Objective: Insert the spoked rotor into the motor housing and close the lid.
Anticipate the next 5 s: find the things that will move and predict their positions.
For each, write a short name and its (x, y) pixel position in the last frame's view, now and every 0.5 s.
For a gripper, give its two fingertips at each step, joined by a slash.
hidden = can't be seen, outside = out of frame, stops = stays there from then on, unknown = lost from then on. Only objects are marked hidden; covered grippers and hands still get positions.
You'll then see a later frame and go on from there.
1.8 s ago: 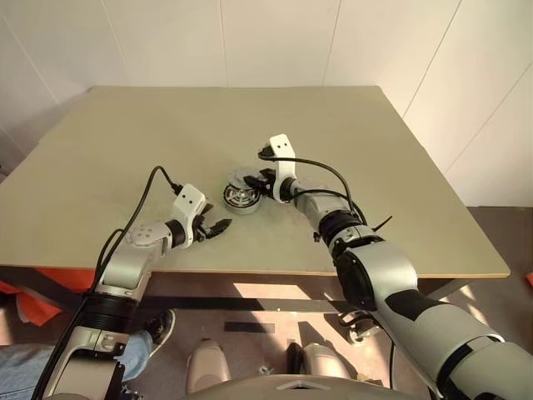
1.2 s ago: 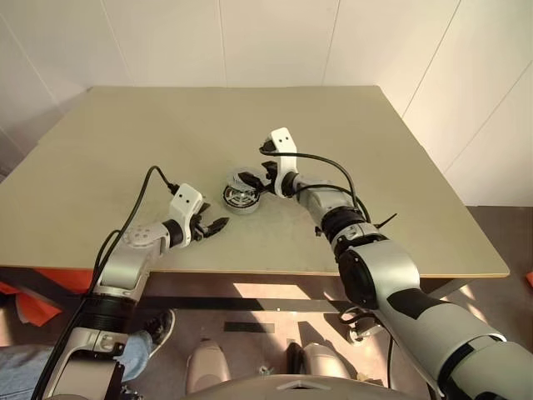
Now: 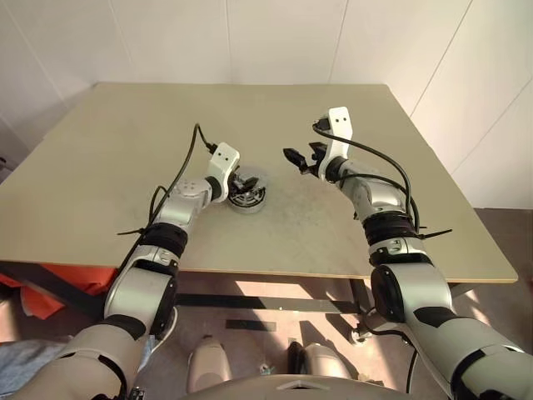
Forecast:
gray round lid: (251, 177) (252, 178) (252, 178) (252, 178) (250, 179) (249, 180) (248, 185) (248, 191) (248, 196) (247, 202) (249, 207)
gray motor housing: (247, 198) (248, 198) (249, 198) (249, 198) (247, 200) (244, 204) (244, 205) (246, 204) (246, 208) (247, 212) (248, 215)
spoked rotor: (247, 194) (248, 194) (249, 194) (249, 194) (247, 197) (244, 201) (244, 202) (246, 199) (246, 203) (247, 208) (248, 212)
left gripper: (258, 179)/(239, 167) (261, 179)/(242, 167) (261, 180)/(243, 168) (262, 180)/(244, 168) (260, 182)/(242, 169) (258, 184)/(239, 172) (258, 187)/(239, 176) (258, 188)/(238, 182) (257, 195)/(237, 186) (255, 204)/(236, 192) (255, 209)/(235, 195)

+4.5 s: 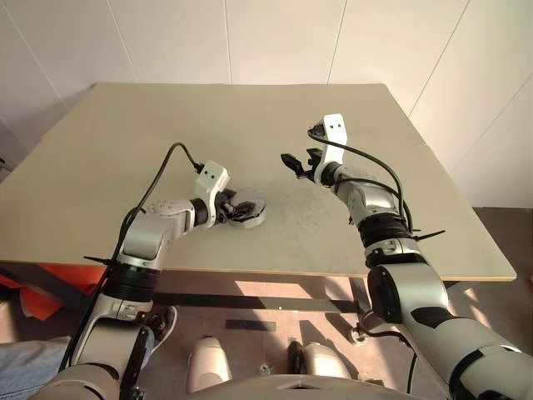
left gripper: (255, 204)/(236, 192) (255, 209)/(235, 195) (237, 205)/(214, 191) (203, 206)/(179, 194) (194, 221)/(171, 209) (198, 220)/(174, 207) stops
right gripper: (281, 154)/(306, 149) (281, 155)/(306, 150) (265, 170)/(289, 160) (240, 199)/(261, 178) (234, 206)/(254, 184) (235, 210)/(253, 190) (236, 211)/(252, 193) stops

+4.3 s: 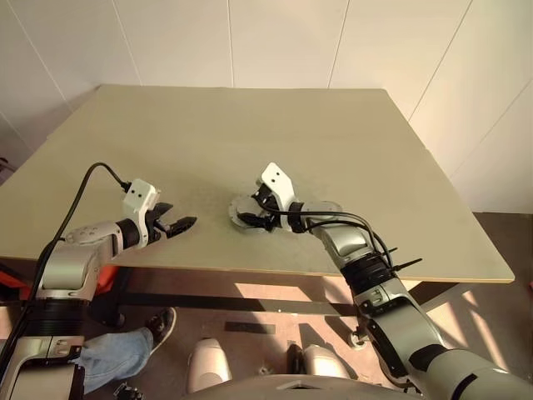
left gripper: (197, 217)/(174, 205) (200, 218)/(177, 206) (203, 219)/(180, 207) (206, 220)/(182, 208) stops

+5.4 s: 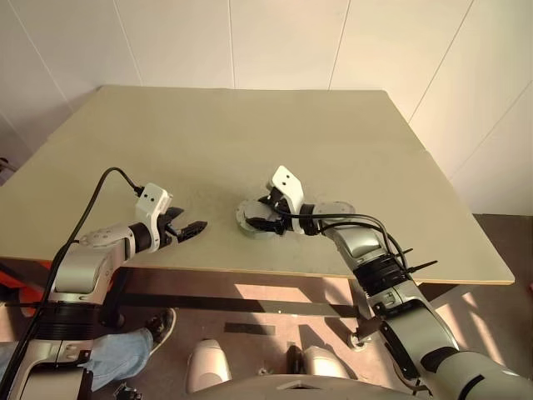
left gripper: (208, 222)/(185, 209) (208, 223)/(185, 210) (208, 223)/(185, 211) (208, 223)/(185, 211) (208, 223)/(185, 211) (208, 223)/(185, 211) (208, 223)/(185, 211) (208, 223)/(185, 211) (209, 223)/(185, 211) (234, 213)/(214, 212) (261, 207)/(250, 227)

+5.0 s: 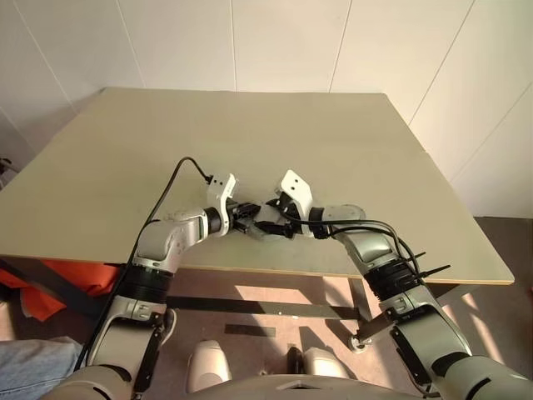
gray round lid: (265, 217) (267, 218) (270, 221) (270, 221) (267, 221) (262, 221) (260, 219) (260, 217) (260, 195) (261, 160) (254, 153)
gray motor housing: (266, 225) (267, 226) (270, 227) (270, 227) (267, 227) (262, 227) (260, 225) (260, 223) (260, 201) (261, 167) (254, 160)
left gripper: (261, 207)/(250, 227) (260, 209)/(249, 232) (266, 207)/(254, 231) (266, 207)/(253, 231) (265, 205)/(252, 230) (264, 204)/(251, 229) (260, 202)/(248, 226) (256, 199)/(245, 225) (248, 185)/(240, 205) (236, 162)/(232, 174) (236, 151)/(234, 171)
right gripper: (253, 223)/(265, 203) (257, 223)/(273, 200) (278, 199)/(296, 188) (281, 221)/(291, 223) (272, 218)/(286, 230) (263, 217)/(280, 233) (251, 211)/(270, 229) (253, 209)/(267, 225) (257, 187)/(267, 203) (261, 152)/(268, 169) (252, 145)/(262, 163)

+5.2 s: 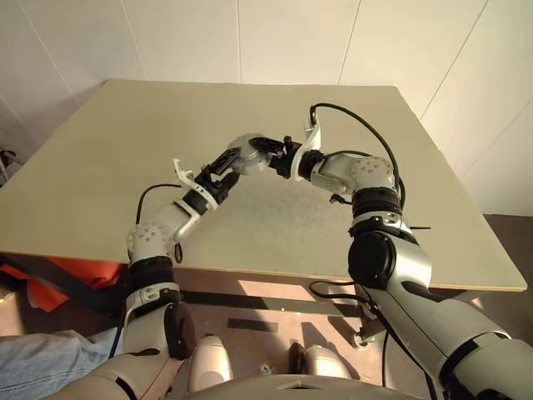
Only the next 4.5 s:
gray round lid: (249, 150) (249, 149) (252, 151) (218, 165) (183, 180) (181, 181) (180, 182) (172, 185) stops
gray motor housing: (250, 157) (250, 157) (253, 158) (219, 172) (185, 185) (182, 186) (181, 187) (173, 190) stops
left gripper: (241, 148)/(240, 172) (241, 147)/(240, 169) (244, 148)/(242, 169) (210, 162)/(210, 181) (177, 176)/(178, 193) (164, 166)/(164, 186) (193, 173)/(182, 180) (234, 196)/(212, 188) (235, 198)/(214, 190) (237, 200)/(215, 192)
right gripper: (248, 141)/(259, 160) (248, 140)/(259, 159) (248, 138)/(264, 162) (256, 135)/(270, 158) (264, 133)/(277, 154) (264, 148)/(281, 160) (282, 176)/(303, 169) (300, 192)/(319, 177) (298, 194)/(318, 179) (297, 196)/(316, 181)

